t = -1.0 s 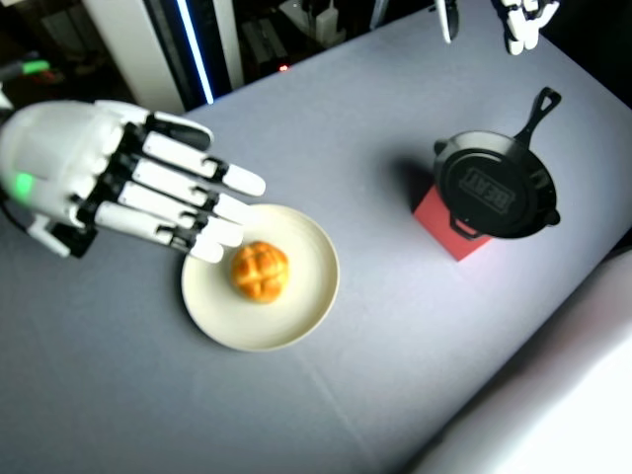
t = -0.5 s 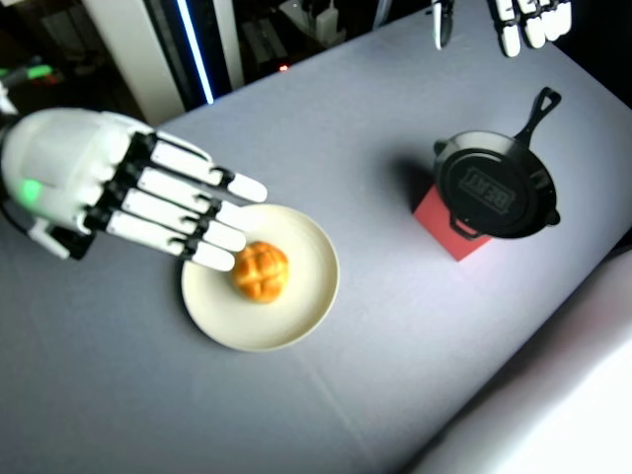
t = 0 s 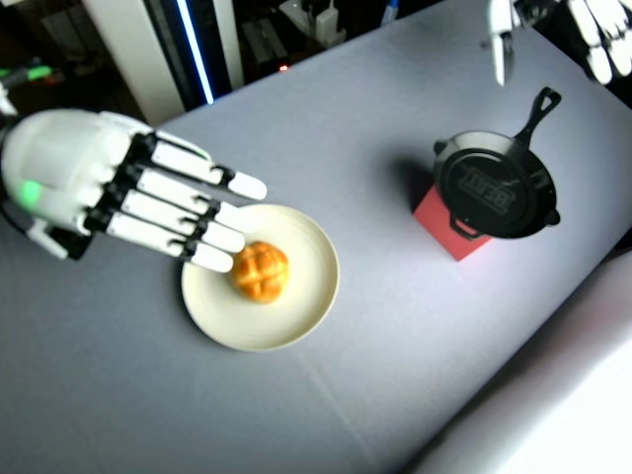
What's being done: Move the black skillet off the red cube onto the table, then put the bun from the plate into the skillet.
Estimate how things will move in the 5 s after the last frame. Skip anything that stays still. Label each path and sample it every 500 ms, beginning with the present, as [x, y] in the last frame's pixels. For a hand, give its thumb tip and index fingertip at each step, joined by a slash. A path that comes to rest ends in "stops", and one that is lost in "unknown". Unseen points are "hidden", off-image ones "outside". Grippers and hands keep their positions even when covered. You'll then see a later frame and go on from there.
black skillet: [498, 176] [498, 174] [495, 175] [495, 176] [492, 173] [474, 150] [437, 124] [401, 98] [365, 105] [351, 121] [357, 137]
left robot hand: [210, 163]/[264, 192] [205, 169]/[260, 199] [205, 169]/[260, 199] [206, 171]/[260, 200] [207, 170]/[260, 202] [207, 171]/[260, 206] stops
right robot hand: [502, 83]/[604, 81] [509, 136]/[598, 163] [505, 138]/[585, 171] [517, 136]/[556, 164] [512, 130]/[538, 157] [508, 102]/[532, 123] [482, 85]/[501, 109] [457, 68]/[470, 94] [428, 77]/[436, 105] [412, 95]/[424, 120] [412, 109]/[436, 115]

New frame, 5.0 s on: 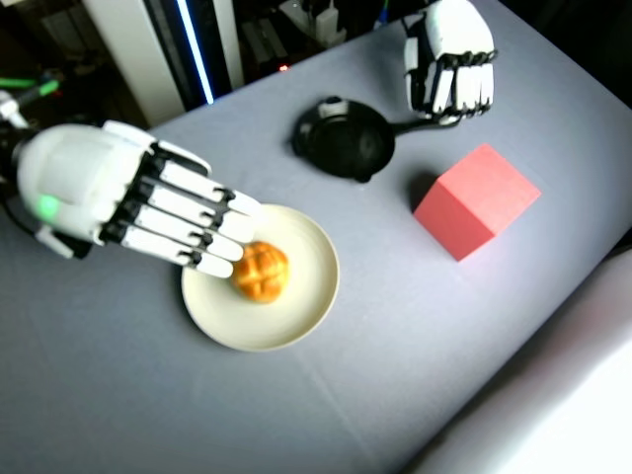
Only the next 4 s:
golden bun: [260, 272] [260, 272] [263, 271] [282, 235] [312, 176] [342, 117] [335, 142] stops
left robot hand: [209, 172]/[260, 210] [219, 216]/[265, 231] [233, 245]/[284, 258] [262, 218]/[313, 229] [298, 160]/[343, 160] [334, 103]/[373, 91] [326, 128]/[366, 117] [310, 119]/[370, 124] [294, 100]/[377, 125]
right robot hand: [412, 109]/[436, 115] [399, 79]/[450, 88] [395, 66]/[458, 74] [408, 59]/[474, 65] [428, 50]/[499, 54] [447, 40]/[524, 42] [446, 40]/[521, 42] [445, 37]/[520, 38] [444, 33]/[520, 32]

